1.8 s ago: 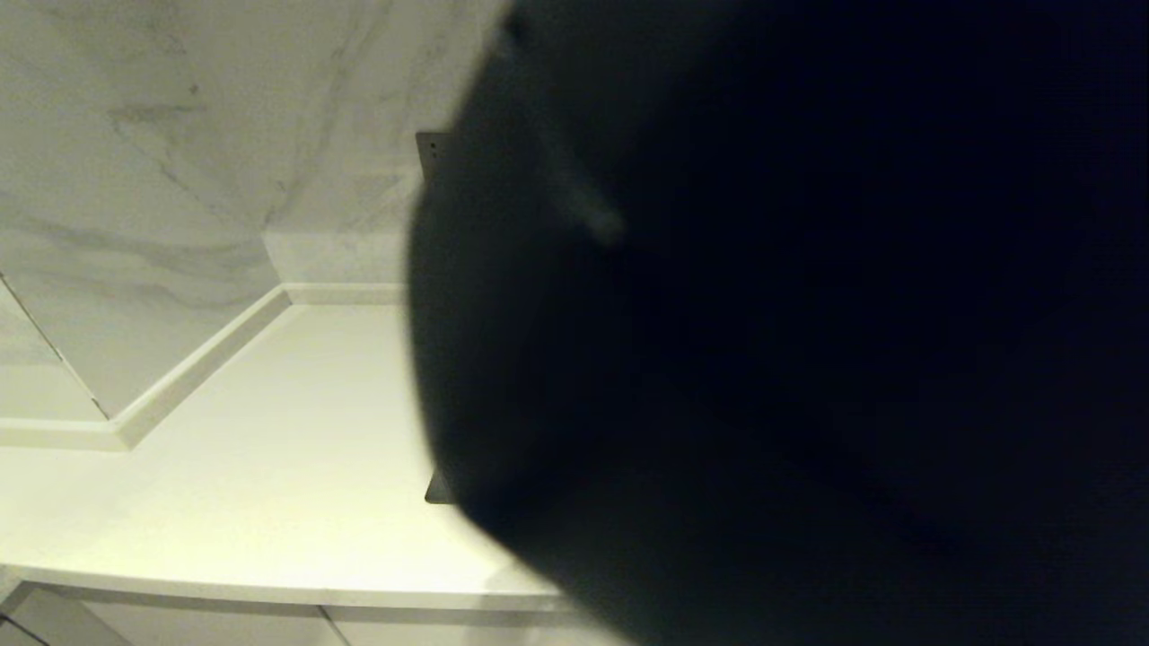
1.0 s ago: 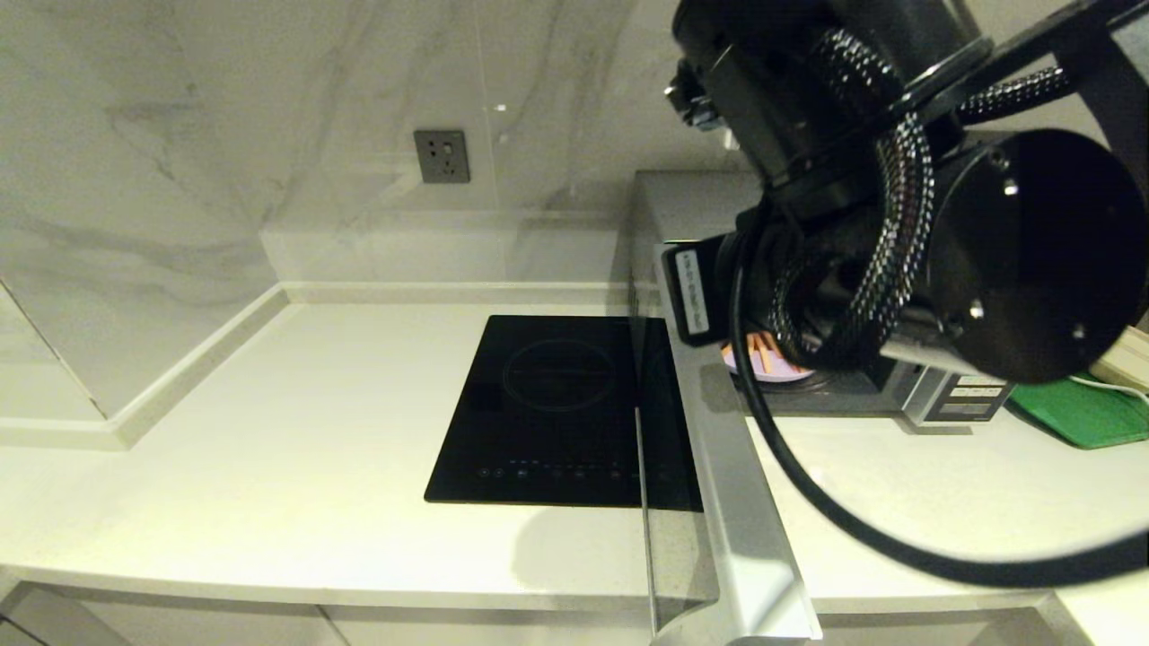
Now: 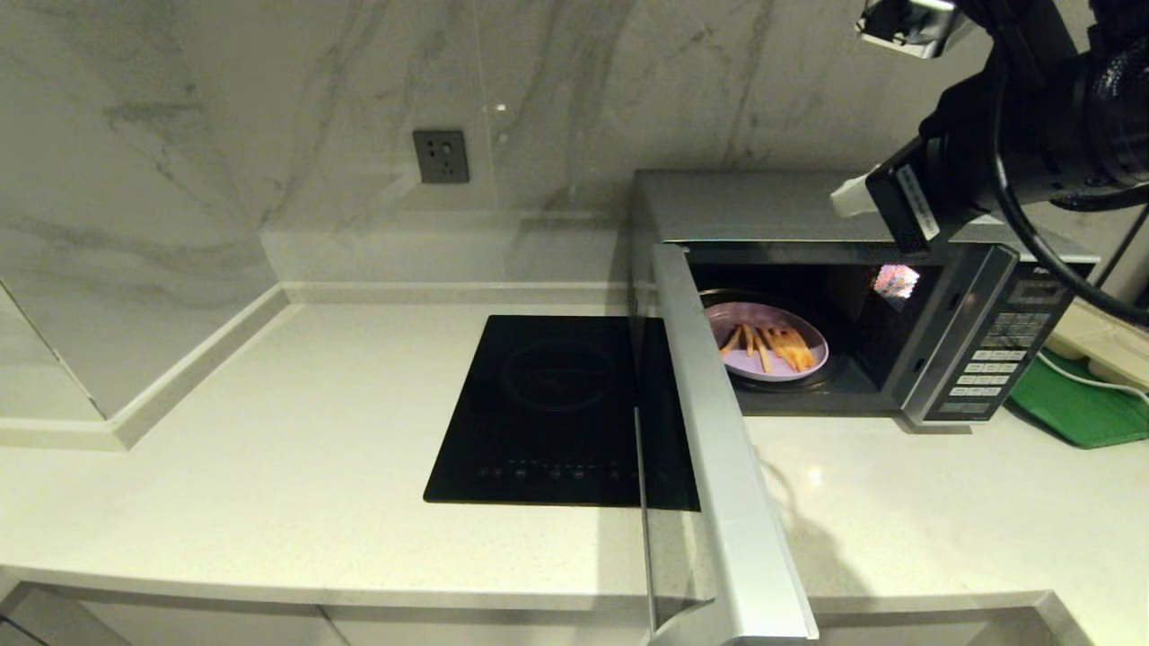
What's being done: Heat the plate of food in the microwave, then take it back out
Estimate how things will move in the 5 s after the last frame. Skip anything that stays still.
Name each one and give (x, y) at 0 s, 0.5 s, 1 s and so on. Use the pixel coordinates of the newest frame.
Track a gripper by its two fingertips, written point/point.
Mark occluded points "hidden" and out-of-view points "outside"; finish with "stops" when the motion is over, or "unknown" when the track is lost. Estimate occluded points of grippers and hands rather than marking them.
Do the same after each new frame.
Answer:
microwave door: (713, 467) (713, 467) (713, 467) (715, 467) (756, 472) (821, 467) (839, 436) (857, 406) (860, 383) (849, 366) (838, 350)
robot's right gripper: (830, 218)/(832, 216) (767, 193)/(769, 193) (696, 285)/(698, 286) (636, 351)/(638, 351) (664, 375)/(666, 376) (743, 365)/(745, 365) (855, 338)/(857, 339) (1002, 375)/(1005, 376) (1061, 376)/(1064, 377) (1029, 358)/(1031, 360) (1038, 349)/(1040, 351)

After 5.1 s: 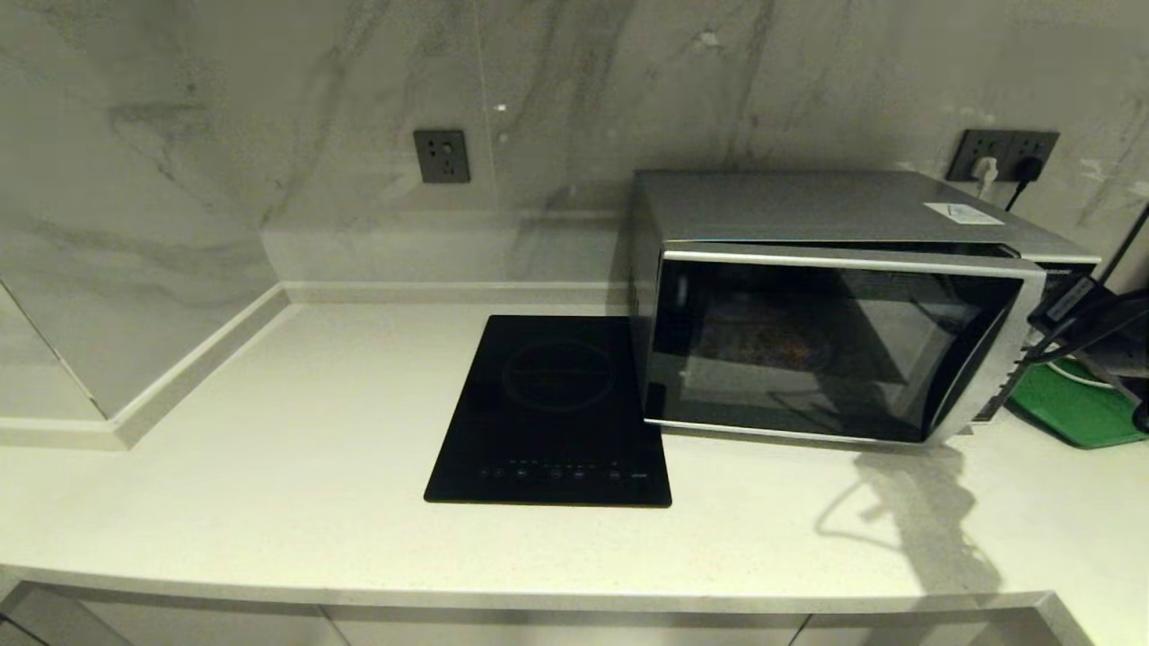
robot's right gripper: (1035, 351)/(1037, 352) (1031, 339)/(1033, 340) (1006, 324)/(1008, 326) (998, 298)/(1000, 299) (983, 292)/(985, 294) (981, 311)/(983, 313) (1082, 394)/(1083, 396) (1058, 483)/(1058, 485) (1038, 464)/(1038, 466) (1044, 477)/(1044, 478) (1046, 447)/(1046, 448)

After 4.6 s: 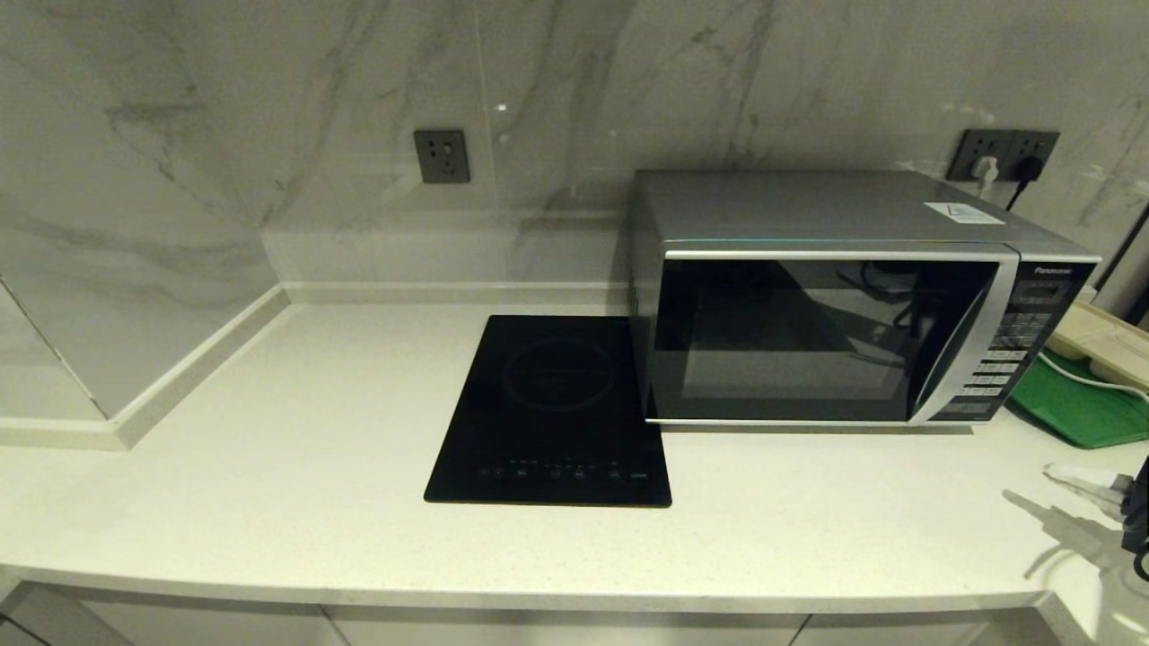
robot's right gripper: (1044, 478)/(1045, 479) (1039, 432)/(1039, 433) (1011, 420)/(1011, 421) (1000, 428)/(1000, 429) (979, 430)/(979, 431) (980, 430)/(980, 431) (975, 415)/(975, 417) (974, 415)/(974, 416) (972, 416)/(972, 417) (980, 424)/(980, 426) (1016, 388)/(1015, 390)

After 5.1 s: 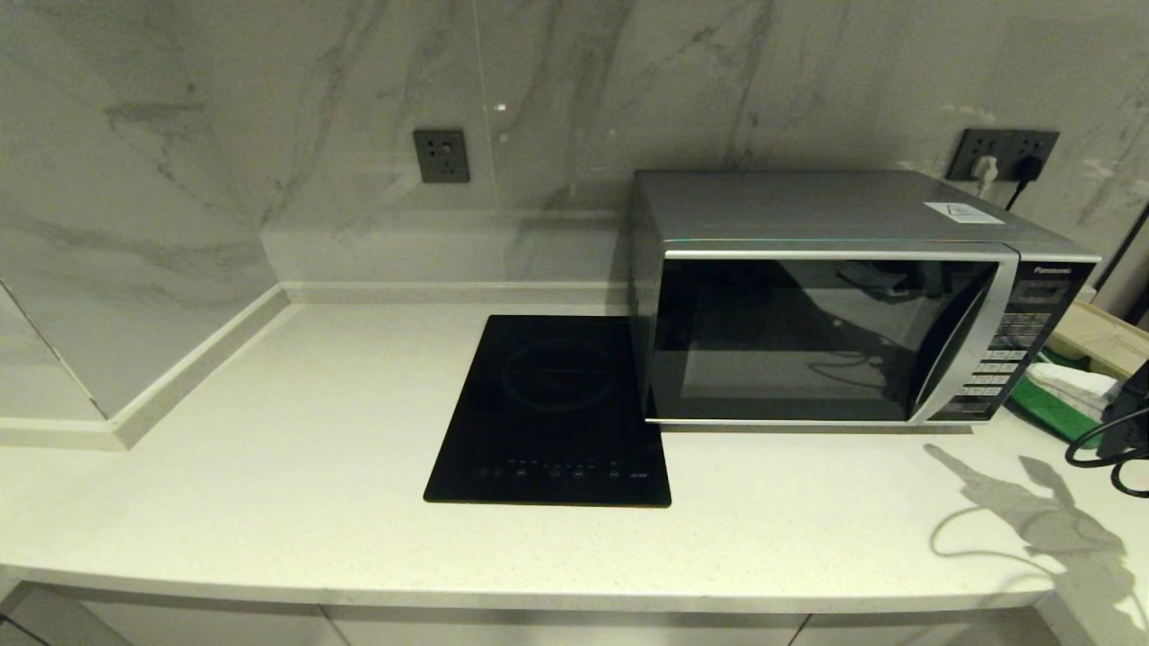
robot's right gripper: (1023, 381)/(1023, 383) (1049, 378)/(1050, 379) outside outside outside outside outside outside outside outside outside

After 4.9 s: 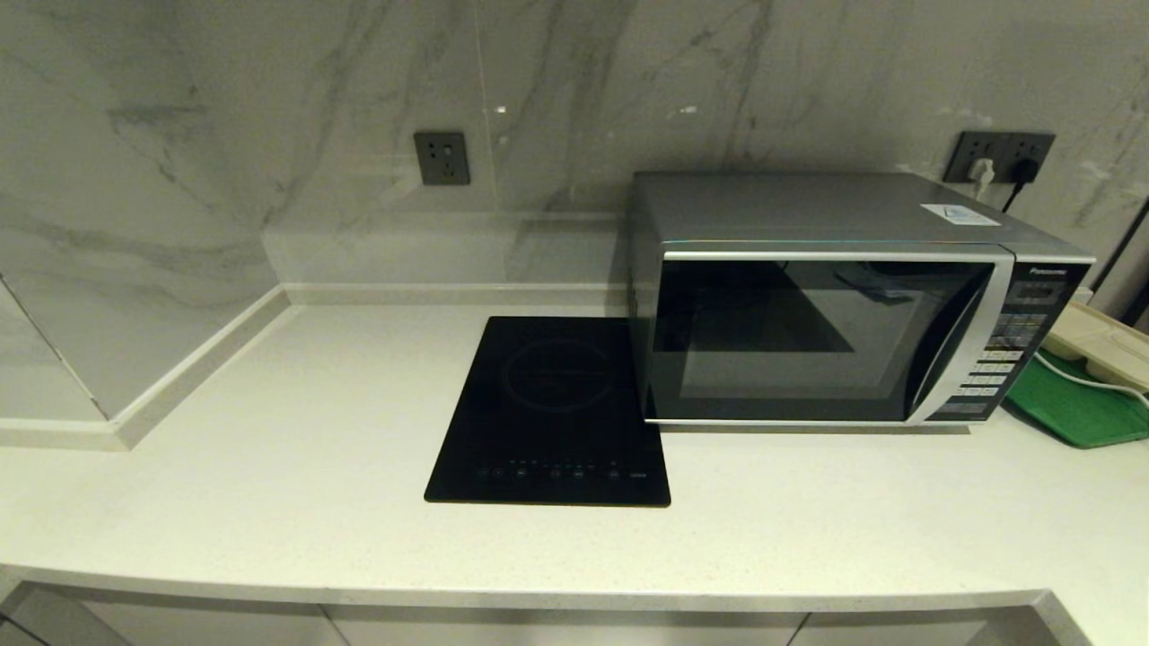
robot's right gripper: outside outside outside outside outside outside (980, 429)/(1065, 426) (933, 399)/(1030, 401) (939, 380)/(1038, 387) (938, 369)/(1034, 381) (962, 366)/(1061, 382)

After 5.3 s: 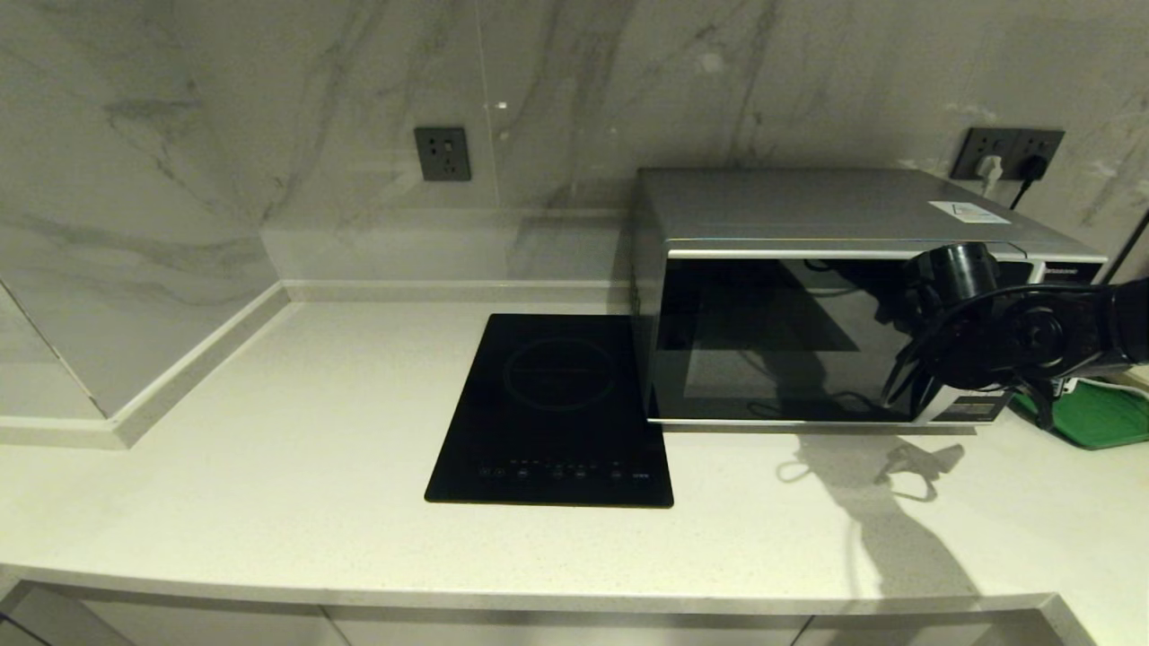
microwave door: (831, 337) (841, 344) (851, 351) (860, 358) (865, 366) (865, 366) (865, 366) (865, 366) (865, 366) (872, 372) (883, 382)
robot's right gripper: (971, 365)/(1070, 385) (982, 365)/(1084, 387) (984, 373)/(1088, 395) (1011, 415)/(1130, 442) (935, 427)/(1042, 442) (1060, 456)/(1068, 457) (1079, 286)/(1083, 287) (997, 267)/(999, 269) (977, 269)/(979, 271) (965, 275)/(967, 276) (961, 297)/(963, 298)

